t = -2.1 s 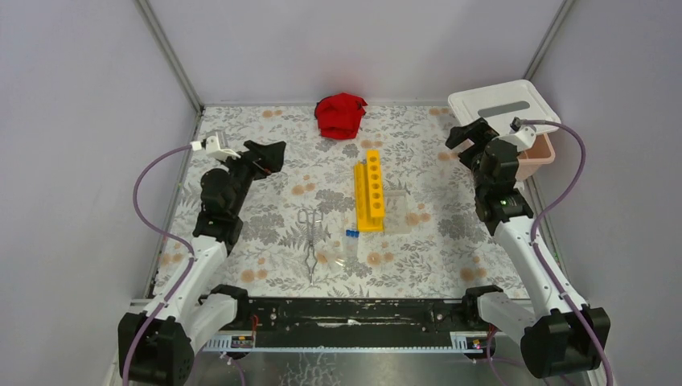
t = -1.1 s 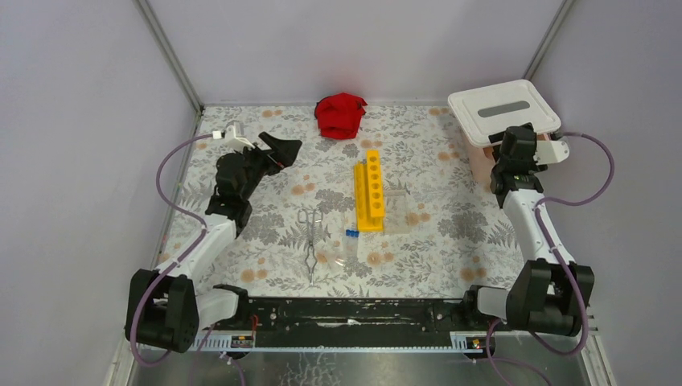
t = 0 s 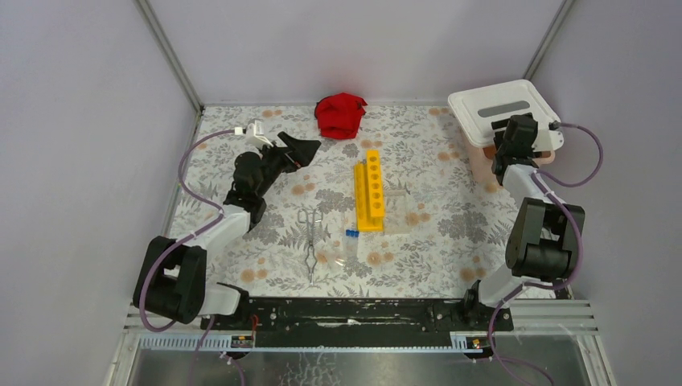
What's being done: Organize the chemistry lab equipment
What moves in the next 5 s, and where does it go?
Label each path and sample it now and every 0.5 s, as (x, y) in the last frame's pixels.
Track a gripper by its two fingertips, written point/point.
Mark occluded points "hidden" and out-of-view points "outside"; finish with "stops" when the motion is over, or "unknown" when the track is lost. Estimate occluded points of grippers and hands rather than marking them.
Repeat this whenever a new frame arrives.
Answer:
white box lid: (503, 109) (503, 109) (505, 101) (496, 108) (489, 108) (478, 107) (445, 107) (414, 108) (404, 110) (393, 111) (394, 106)
pink plastic bin: (508, 150) (508, 150) (508, 150) (508, 150) (508, 150) (499, 149) (469, 147) (444, 145) (437, 144) (431, 144) (427, 143)
robot's right gripper: (503, 123)/(509, 145) (499, 122)/(504, 143) (504, 116)/(505, 120) (496, 128)/(497, 133) (489, 129)/(489, 133) (478, 125)/(478, 130) (450, 125)/(449, 129) (417, 126)/(417, 130) (405, 130)/(405, 134) (401, 124)/(401, 128) (401, 98)/(401, 102)

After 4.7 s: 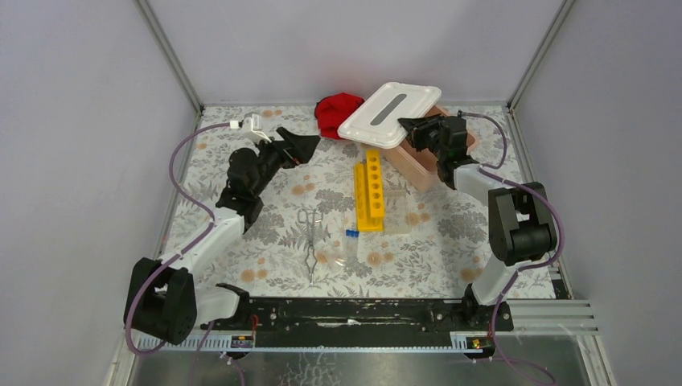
white box lid: (389, 112) (398, 103) (407, 93) (415, 89) (416, 96) (418, 103) (424, 99) (433, 97) (478, 90) (518, 104) (526, 123)
metal crucible tongs: (310, 241) (310, 241) (310, 241) (310, 241) (310, 241) (310, 241) (309, 236) (311, 218) (338, 167) (384, 136) (409, 127)
robot's left gripper: (298, 138)/(317, 134) (293, 165)/(315, 156) (304, 210)/(324, 206) (304, 233)/(316, 232) (304, 241)/(313, 240) (307, 239)/(315, 239) (310, 238)/(314, 237) (306, 217)/(310, 217) (325, 168)/(329, 168) (377, 121)/(381, 120) (398, 118)/(400, 116)
robot's right gripper: (399, 120)/(400, 124) (403, 87)/(404, 90) (419, 80)/(420, 83) (425, 98)/(427, 101) (427, 108)/(429, 111) (427, 112)/(429, 115) (433, 110)/(435, 113) (439, 110)/(441, 113) (467, 104)/(469, 108) (508, 120)/(511, 124) (511, 139)/(513, 143)

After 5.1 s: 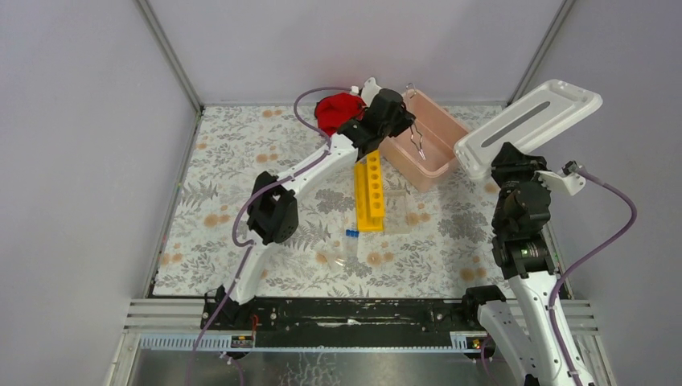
white box lid: (525, 127) (525, 128) (522, 132) (520, 134) (519, 134) (516, 133) (511, 127) (514, 118) stops
metal crucible tongs: (413, 126) (423, 130) (419, 130) (416, 139) (416, 143) (411, 154) stops
robot's left gripper: (404, 114)/(407, 112) (412, 116)/(414, 113) (407, 117)/(409, 114) (402, 128)/(404, 125) (401, 127)/(406, 121) (403, 123)/(410, 116) (388, 106)/(403, 102) (351, 190)/(374, 189) (334, 236)/(359, 239) (323, 246)/(345, 250) (325, 250)/(342, 253)
robot's right gripper: (509, 143)/(511, 147) (508, 146)/(511, 150) (506, 149)/(509, 152) (504, 149)/(506, 152) (503, 149)/(506, 152) (502, 149)/(505, 152) (496, 139)/(499, 143) (501, 131)/(504, 134) stops

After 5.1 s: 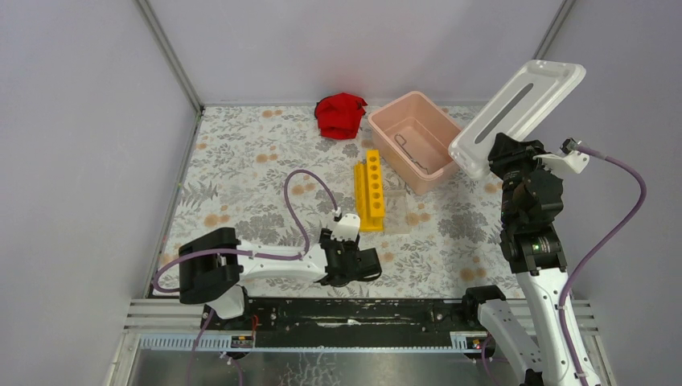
white box lid: (516, 114) (511, 118) (508, 118) (508, 118) (524, 107) (523, 104) (519, 104) (515, 103) (482, 109) (457, 112) (451, 109)
robot's left gripper: (325, 251)/(341, 254) (328, 253)/(332, 253) (329, 255)/(330, 255) (360, 196)/(361, 196) (389, 125)/(390, 125) (409, 121)/(409, 121) (406, 132)/(412, 132) (397, 126)/(419, 129) (372, 89)/(400, 88) (355, 103)/(382, 101) (356, 125)/(382, 123)
robot's right gripper: (502, 134)/(505, 137) (500, 136)/(503, 139) (497, 136)/(500, 139) (496, 135)/(500, 138) (508, 125)/(512, 128) (507, 121)/(510, 124) (502, 121)/(505, 124) (500, 120)/(503, 124) (480, 122)/(482, 125) (456, 127)/(456, 130) (453, 120)/(452, 123)

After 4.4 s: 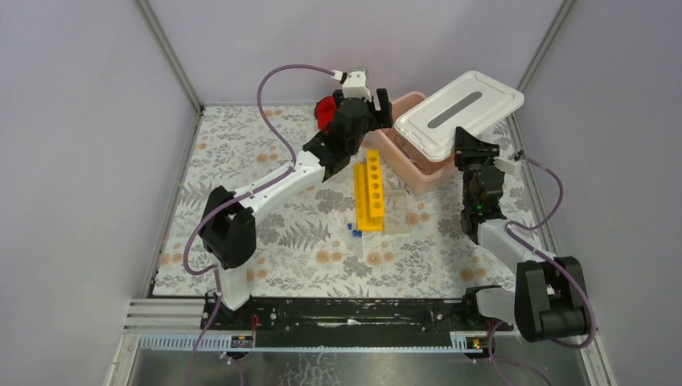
white box lid: (458, 113) (452, 110) (446, 106) (436, 106) (423, 110) (413, 113) (407, 109) (398, 107) (393, 110) (390, 122) (387, 136)
robot's left gripper: (357, 102)/(385, 100) (355, 117)/(381, 115) (357, 132)/(381, 127) (366, 134)/(385, 126) (369, 135)/(385, 125) (370, 129)/(380, 120) (378, 120)/(379, 118) (363, 115)/(364, 114) (363, 118)/(364, 117) (360, 132)/(361, 131) (357, 144)/(357, 144)
robot's right gripper: (460, 128)/(460, 131) (454, 121)/(453, 124) (454, 122)/(453, 124) (446, 125)/(445, 127) (435, 128)/(434, 130) (424, 129)/(423, 132) (418, 131)/(417, 133) (422, 134)/(421, 141) (444, 135)/(447, 143) (464, 129)/(477, 137) (454, 125)/(474, 133)

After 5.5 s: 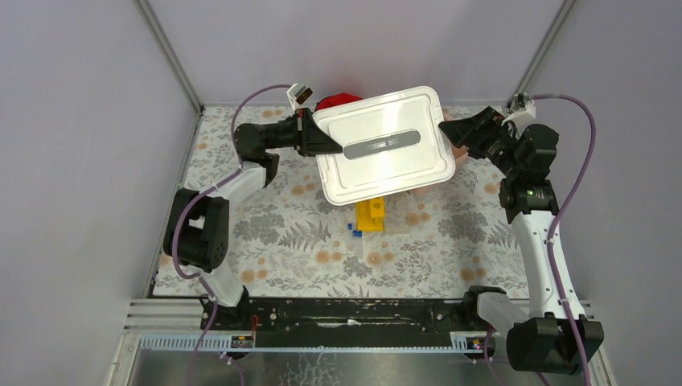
white box lid: (384, 145) (384, 148) (386, 150) (386, 149) (384, 149) (388, 141) (397, 124) (412, 115) (420, 117) (423, 121) (422, 125)
robot's left gripper: (341, 144)/(340, 143) (340, 147)/(339, 146) (347, 148)/(346, 148) (347, 146)/(346, 145) (345, 135)/(341, 130) (333, 121)/(331, 115) (326, 111)/(328, 105) (343, 110)/(347, 105) (361, 121)/(368, 116) (370, 120)/(378, 116) (369, 125)/(378, 121)
robot's right gripper: (442, 123)/(455, 130) (436, 124)/(445, 129) (426, 133)/(432, 136) (427, 136)/(428, 137) (425, 138)/(426, 138) (429, 129)/(429, 131) (436, 118)/(436, 120) (444, 117)/(444, 119) (450, 122)/(450, 125) (452, 127)/(451, 130) (451, 133)/(451, 135)

